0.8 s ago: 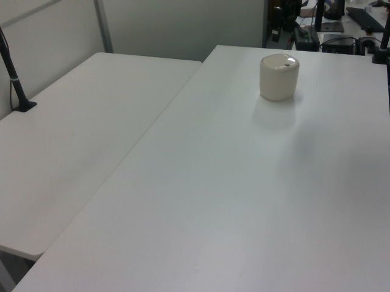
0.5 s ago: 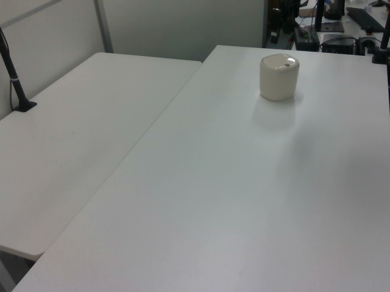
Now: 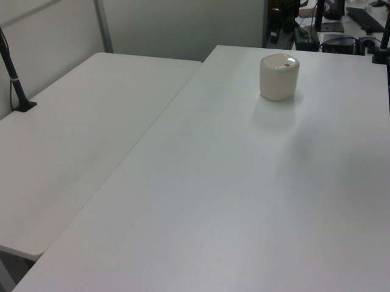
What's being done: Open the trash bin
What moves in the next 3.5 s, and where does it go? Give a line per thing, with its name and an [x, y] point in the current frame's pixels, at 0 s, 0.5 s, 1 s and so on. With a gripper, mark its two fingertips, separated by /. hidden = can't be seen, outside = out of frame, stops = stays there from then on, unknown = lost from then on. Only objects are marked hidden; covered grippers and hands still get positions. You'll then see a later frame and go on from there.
gripper: [286, 34]/[274, 43] [286, 34]/[275, 43] [284, 44]/[282, 45] [298, 41]/[298, 41] [294, 55]/[293, 55] [286, 61]/[285, 61] [281, 62]/[280, 62] [286, 48]/[282, 51]

